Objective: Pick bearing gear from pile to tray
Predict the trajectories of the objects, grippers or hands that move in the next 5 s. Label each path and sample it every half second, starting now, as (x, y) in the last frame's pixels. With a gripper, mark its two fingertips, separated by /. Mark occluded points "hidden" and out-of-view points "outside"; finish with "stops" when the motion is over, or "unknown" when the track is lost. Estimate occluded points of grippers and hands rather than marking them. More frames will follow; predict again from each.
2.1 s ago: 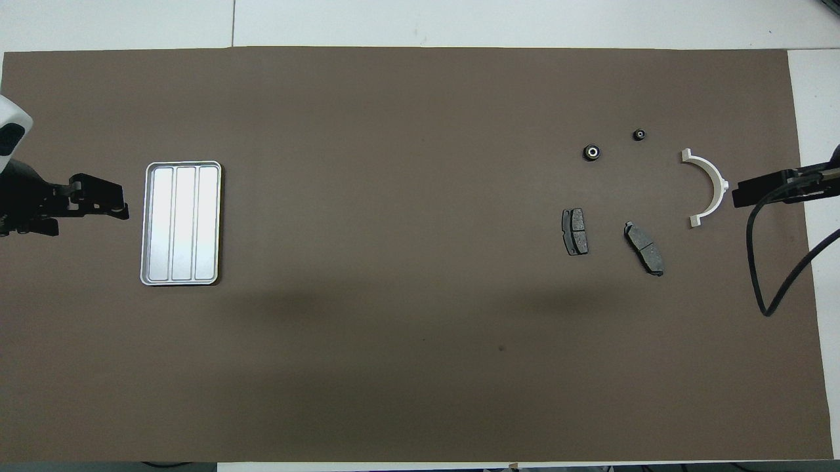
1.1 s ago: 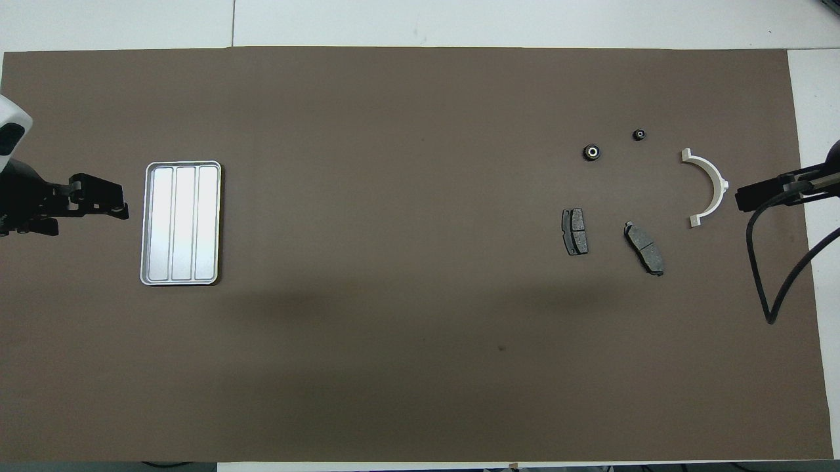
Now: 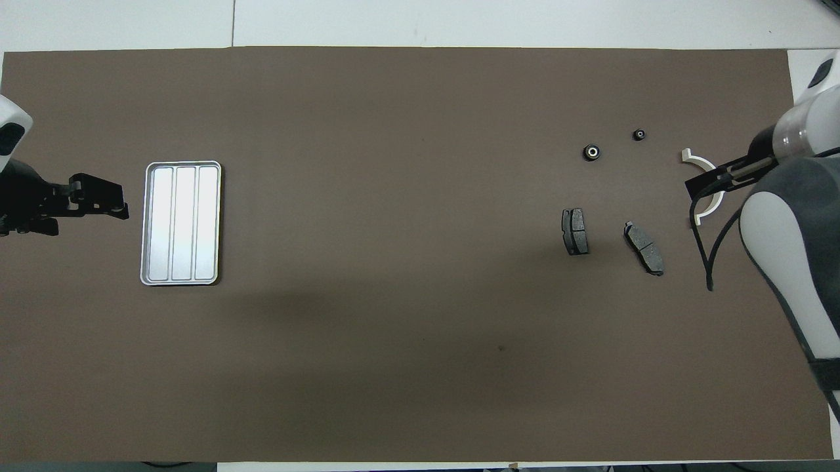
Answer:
robot's right gripper: (757, 169)/(696, 190) (681, 163)/(630, 175) (645, 155)/(598, 162) (623, 148)/(579, 155) (613, 148)/(574, 154) (610, 150)/(575, 155) (606, 150)/(578, 154) (600, 150)/(584, 152) (587, 154)/(570, 156) (505, 176)/(488, 174) (413, 217)/(398, 209)

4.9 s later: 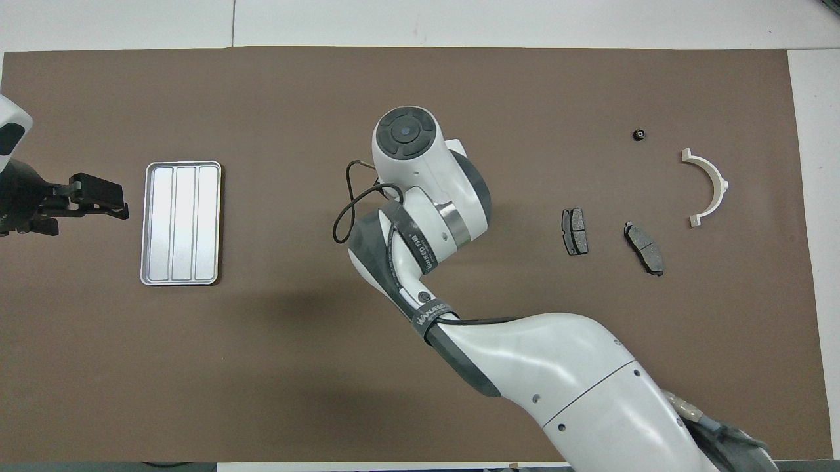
robot's left gripper: (119, 210)/(53, 226) (119, 210)/(53, 226) (119, 210)/(52, 226) (114, 210)/(48, 226) (118, 202)/(53, 221) (234, 197)/(175, 219) (343, 206)/(296, 228) (384, 215)/(343, 236) (383, 209)/(344, 230) (381, 216)/(349, 235) (376, 222)/(362, 230)
robot's right gripper: (421, 212)/(406, 205) (388, 230)/(375, 221) (381, 233)/(368, 224) (386, 235)/(364, 220) (415, 218)/(377, 192) (469, 174)/(423, 154) (524, 148)/(474, 134) (522, 149)/(472, 135) (523, 148)/(474, 135) (596, 124)/(547, 118) (653, 118)/(607, 120)

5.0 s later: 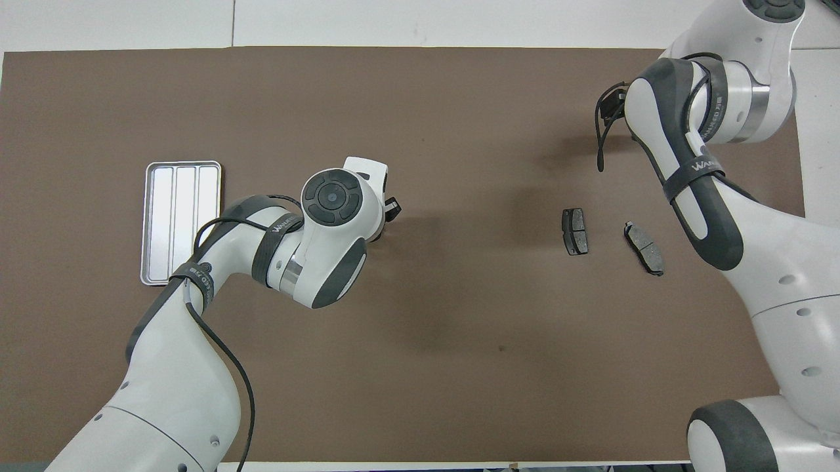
larger black bearing gear: (374, 231) (348, 213) (199, 205) (167, 220) (169, 237) (176, 244) stops
robot's left gripper: (376, 222)/(362, 230) (351, 201)/(336, 211) (203, 194)/(184, 201) (162, 208)/(144, 214) (176, 229)/(159, 234) (183, 236)/(166, 241) (184, 238)/(168, 243) (190, 237)/(162, 245) (188, 214)/(142, 228) (198, 199)/(151, 213) (208, 202)/(161, 215)
robot's right gripper: (654, 118)/(607, 120) (658, 117)/(613, 122) (658, 127)/(615, 131) (658, 128)/(617, 132) (661, 131)/(621, 135) (647, 132)/(628, 134) (643, 132)/(632, 133) (642, 133)/(630, 135) (650, 131)/(636, 133) (599, 147)/(583, 147) (509, 180)/(493, 177)

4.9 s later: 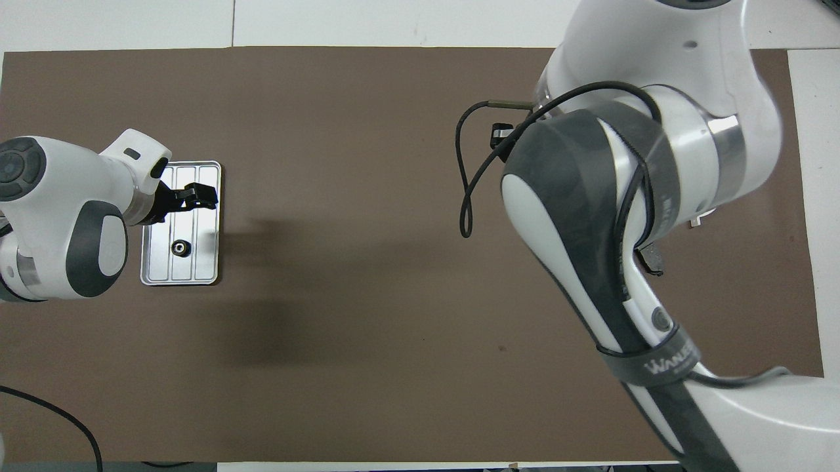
robot's left gripper: (208, 201)/(161, 214) (208, 205)/(161, 218) (206, 205)/(159, 218) (205, 205)/(158, 218) (205, 205)/(158, 218) (206, 204)/(159, 218) (211, 202)/(165, 217) (270, 199)/(225, 217) (385, 210)/(344, 229) (379, 214)/(345, 230) (381, 220)/(356, 232)
robot's right gripper: (532, 172)/(516, 170) (446, 202)/(431, 196) (386, 224)/(374, 218) (378, 232)/(367, 227) (378, 234)/(367, 229) (378, 235)/(367, 230) (390, 229)/(355, 211) (461, 174)/(406, 152) (605, 130)/(540, 122) (713, 133)/(646, 134) (763, 170)/(696, 172)

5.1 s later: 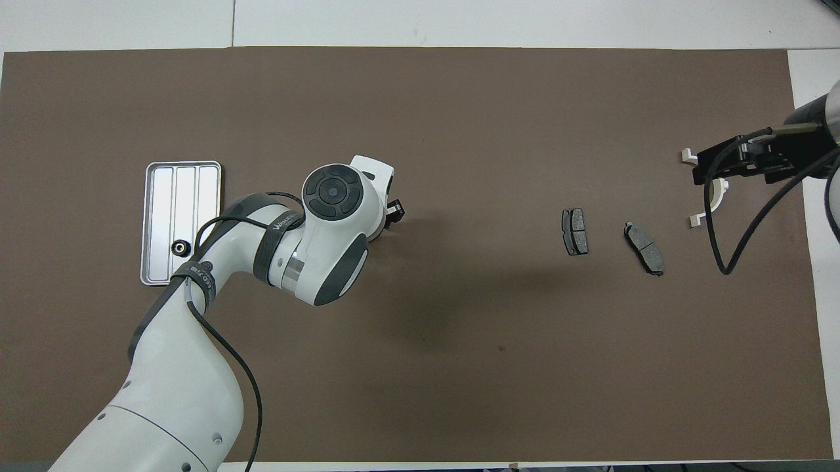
smaller black bearing gear: hidden hidden (278, 214) (230, 214) (178, 214) stops
robot's left gripper: (383, 221)/(358, 233) (375, 225)/(365, 230) (296, 206)/(285, 211) (187, 208)/(174, 211) (179, 207)/(167, 209) (181, 208)/(170, 210) (188, 206)/(168, 211) (154, 194)/(102, 207) (117, 203)/(53, 217) (101, 198)/(35, 213) (93, 192)/(26, 208)
robot's right gripper: (767, 176)/(700, 177) (805, 179)/(736, 187) stops

